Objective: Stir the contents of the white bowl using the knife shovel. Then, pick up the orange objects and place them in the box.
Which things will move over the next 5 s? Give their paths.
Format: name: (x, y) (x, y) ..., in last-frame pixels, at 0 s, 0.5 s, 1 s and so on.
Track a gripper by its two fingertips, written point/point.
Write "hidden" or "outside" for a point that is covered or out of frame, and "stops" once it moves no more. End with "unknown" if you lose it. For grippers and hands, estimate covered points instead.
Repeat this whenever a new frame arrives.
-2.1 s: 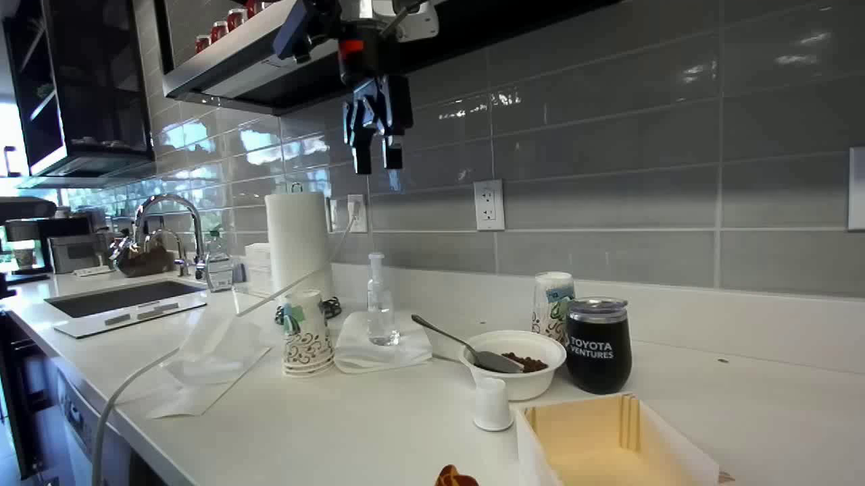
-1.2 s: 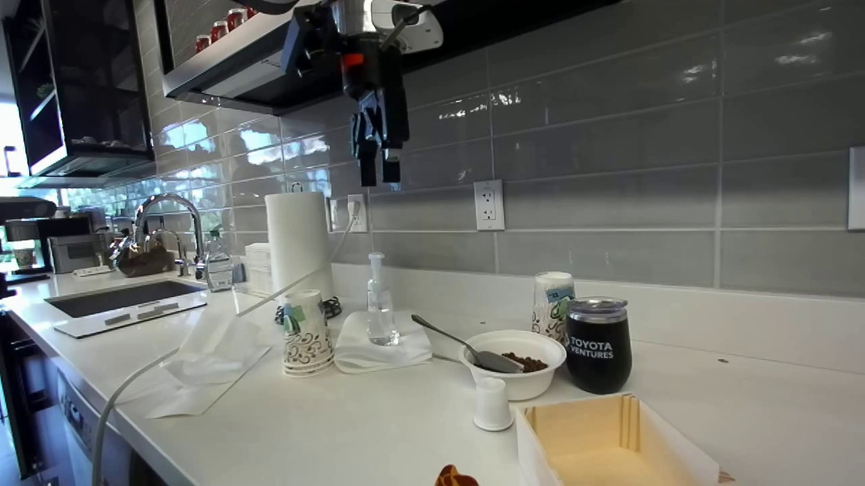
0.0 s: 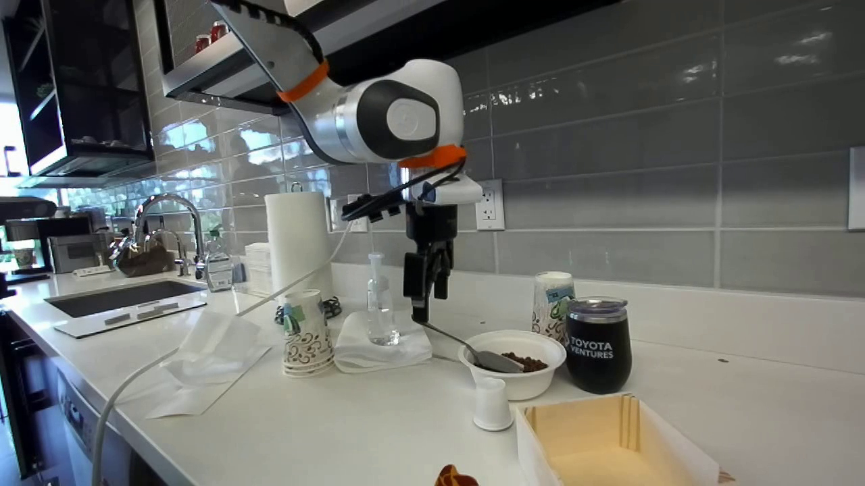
metal knife shovel: (476, 351) (476, 351) (476, 351) (477, 346) (478, 330) (475, 330) (465, 333) (474, 337) (489, 335) (481, 335) (464, 336)
white bowl with brown contents: (514, 364) (514, 364) (513, 365) (512, 366) (512, 366) (512, 366) (512, 366) (522, 370) (529, 372) (522, 369) (509, 365)
gripper: (423, 320)/(440, 299) (424, 341)/(440, 325) (431, 343)/(435, 338) (431, 330)/(435, 326) (437, 291)/(441, 287) (434, 291)/(438, 287) (426, 301)/(430, 297) (439, 297)/(443, 294) (456, 297)/(461, 293) (418, 296)/(422, 293) (420, 298)/(425, 295)

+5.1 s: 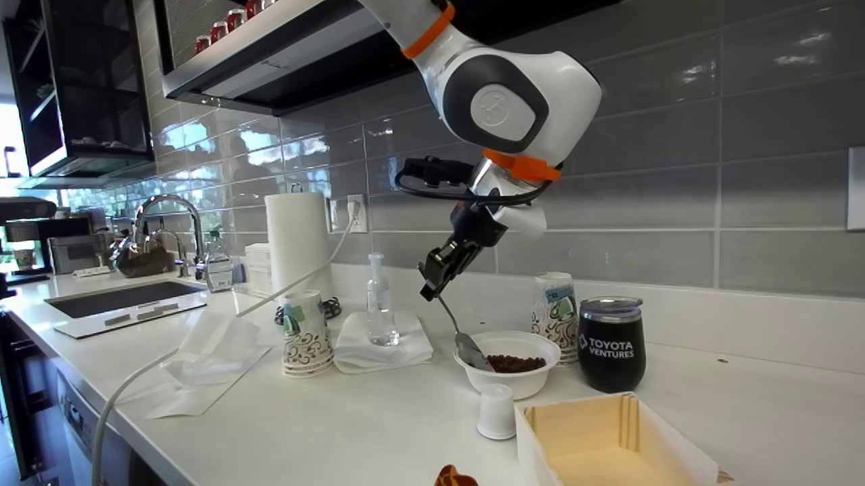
metal knife shovel: (462, 336) (483, 334) (473, 333) (484, 339) (496, 338) (493, 331) (481, 334) (486, 338) (498, 340) (509, 343) (517, 347)
white bowl with brown contents: (507, 364) (514, 363) (518, 365) (534, 370) (544, 374) (543, 372) (537, 369) (534, 369) (539, 369) (545, 370) (550, 370)
black tumbler: (611, 344) (611, 344) (613, 344) (619, 344) (624, 344) (626, 344) (626, 344) (626, 344) (630, 345) (634, 345) (637, 346)
gripper: (426, 299)/(431, 296) (446, 299)/(451, 295) (420, 298)/(423, 295) (424, 301)/(428, 298) (457, 300)/(462, 296) (457, 291)/(461, 287) (427, 293)/(431, 289) (450, 298)/(454, 294) (472, 294)/(476, 289) (473, 298)/(476, 294) (475, 317)/(478, 312)

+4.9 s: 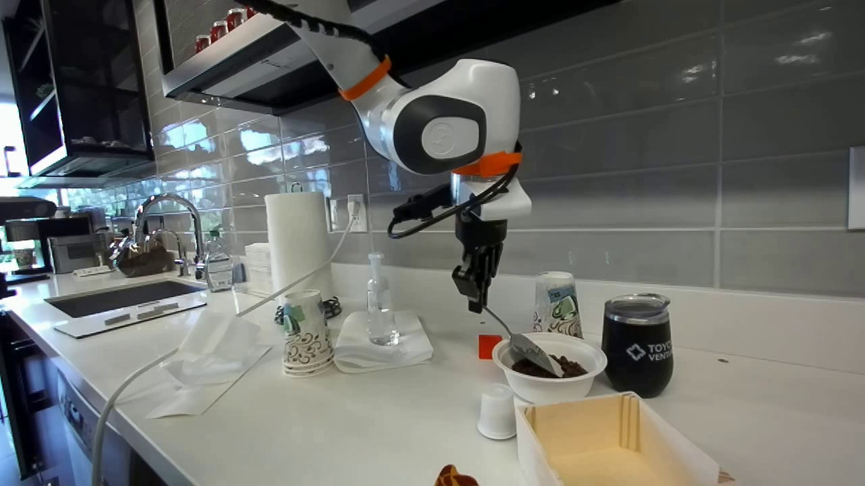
gripper: (476, 312)/(479, 307) (470, 329)/(475, 323) (463, 333)/(481, 314) (462, 313)/(484, 289) (452, 297)/(470, 274) (458, 306)/(468, 284) (480, 312)/(484, 292) (484, 335)/(489, 317) (486, 355)/(491, 336) (489, 361)/(493, 348) (489, 355)/(491, 348)

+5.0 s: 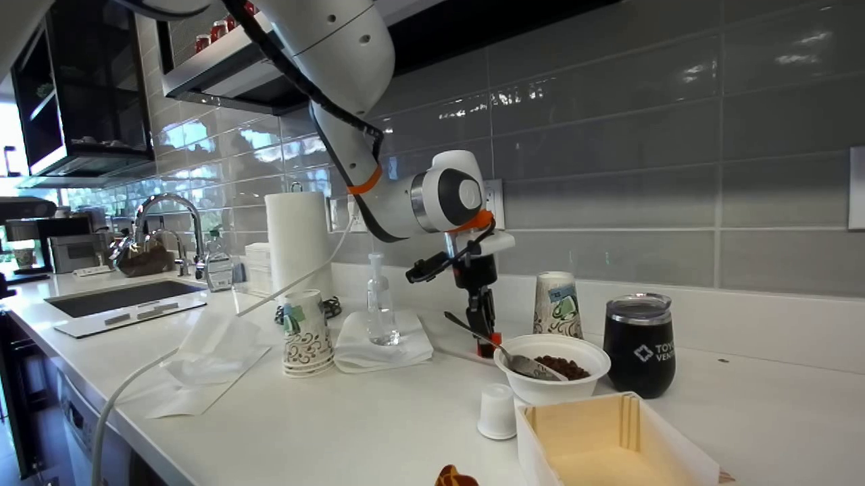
orange hexagonal block: (489, 344) (483, 309) (494, 291) (516, 284) (588, 304) (624, 355) (615, 392) (597, 424) (579, 456) stops
gripper: (489, 355)/(491, 348) (484, 316)/(487, 309) (470, 297)/(475, 290) (497, 295)/(507, 286) (575, 318)/(592, 307) (614, 371)/(633, 360) (613, 413)/(636, 405) (606, 423)/(642, 413) (579, 422)/(649, 407) (531, 428)/(629, 417) (470, 461)/(602, 462)

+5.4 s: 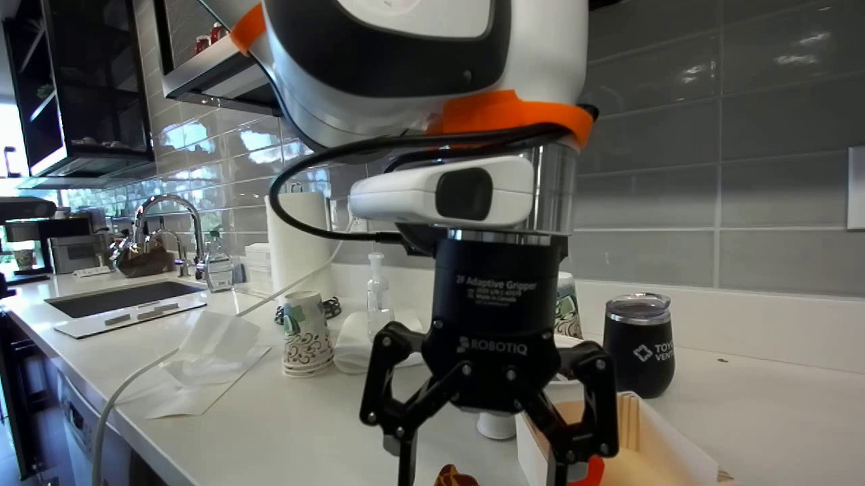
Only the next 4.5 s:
orange ball-shaped fruit: hidden hidden hidden hidden hidden hidden hidden hidden (593, 374) (605, 436)
gripper: outside outside outside outside outside outside (616, 449)/(668, 445) (586, 343)/(620, 330) (577, 373)/(606, 361) (577, 387)/(619, 370)

